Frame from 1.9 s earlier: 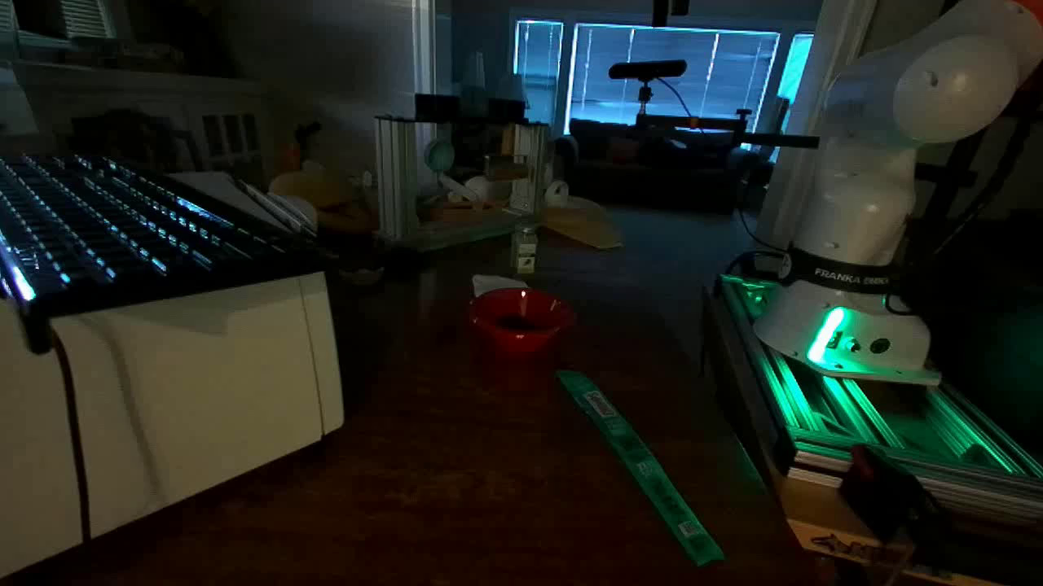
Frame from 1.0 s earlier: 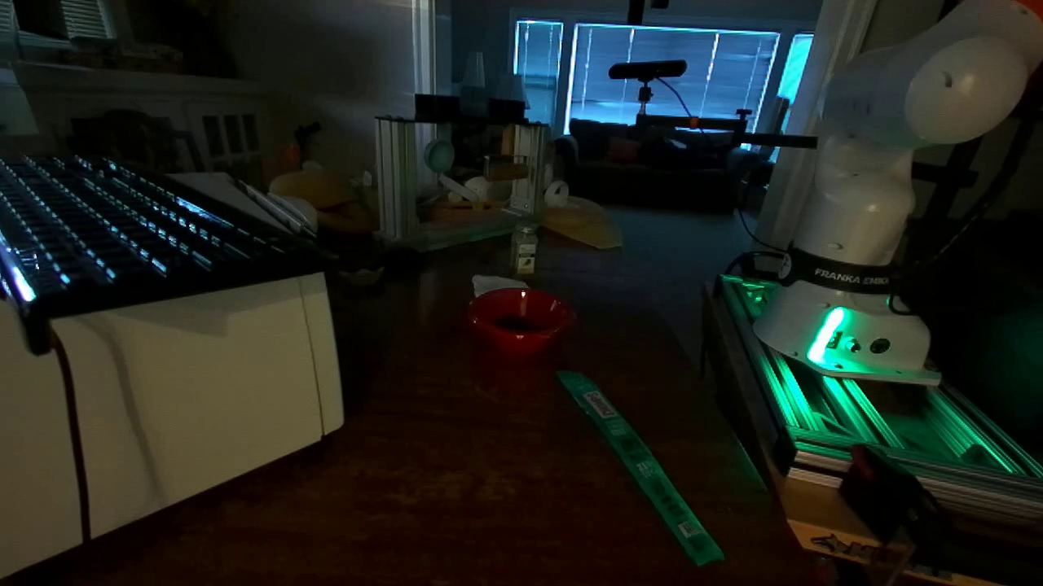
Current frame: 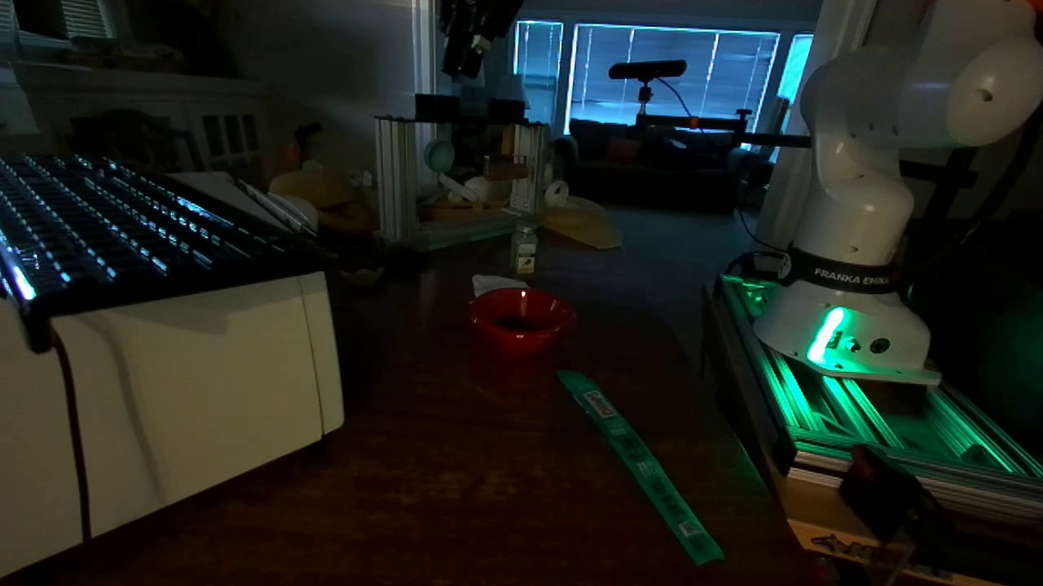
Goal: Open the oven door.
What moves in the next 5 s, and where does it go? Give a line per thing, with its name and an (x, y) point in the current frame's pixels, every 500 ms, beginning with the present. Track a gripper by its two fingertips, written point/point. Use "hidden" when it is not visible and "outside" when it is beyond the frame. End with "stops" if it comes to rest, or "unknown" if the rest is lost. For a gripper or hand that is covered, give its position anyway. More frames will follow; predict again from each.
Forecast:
glass oven door with handle: (295, 278) (295, 278) (295, 278) (295, 278) (295, 278) (295, 278) (295, 278) (295, 278) (307, 283) (322, 288) (331, 292)
gripper: (451, 74)/(470, 76) (389, 97)/(390, 97) (352, 115)/(352, 115) (349, 119)/(349, 119) (324, 164)/(324, 164) (282, 175)/(282, 175) (266, 194)/(266, 195) (263, 195)/(263, 195) (283, 195)/(283, 195) (312, 200)/(312, 200) (362, 221)/(362, 221)

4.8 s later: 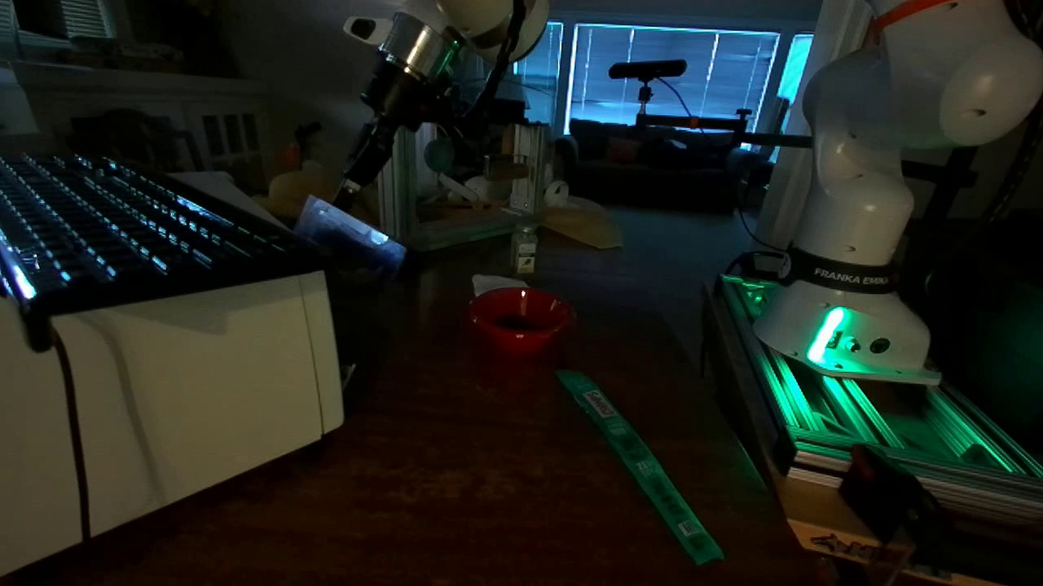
glass oven door with handle: (331, 291) (332, 292) (328, 291) (315, 283) (313, 282) (313, 282) (313, 282) (319, 285) (333, 293) (348, 304) (368, 324)
gripper: (341, 210)/(341, 210) (387, 239)/(387, 239) (402, 248)/(402, 248) (344, 177)/(344, 177) (294, 149)/(294, 149) (289, 186)/(289, 186) (281, 200)/(282, 200) (293, 215)/(293, 215) (325, 229)/(325, 229) (357, 251)/(357, 251) (388, 269)/(388, 270)

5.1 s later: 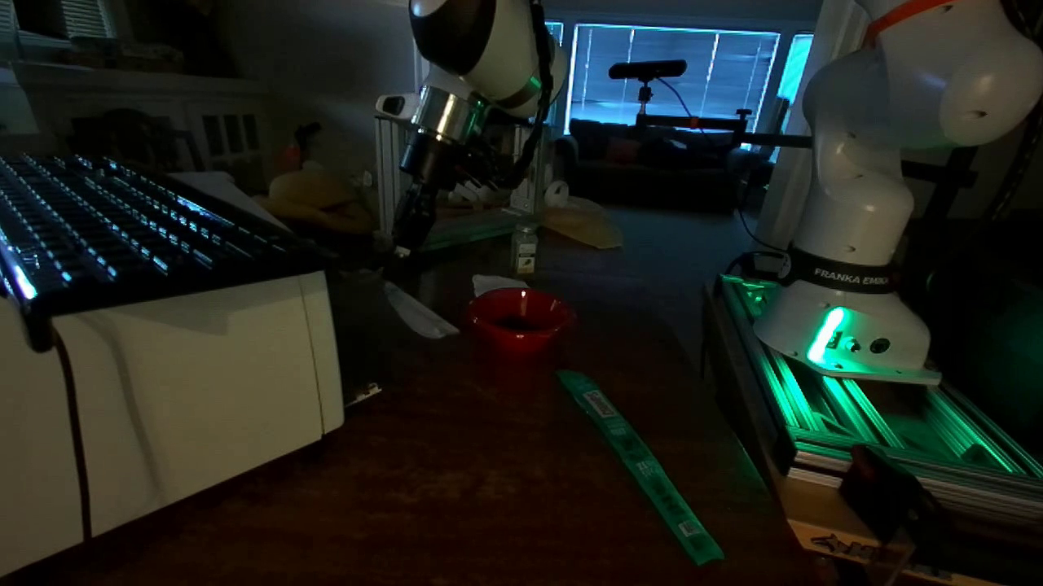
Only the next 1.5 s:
gripper: (394, 273)/(394, 273) (401, 272)/(401, 272) (411, 220)/(418, 227) (420, 143)/(432, 148)

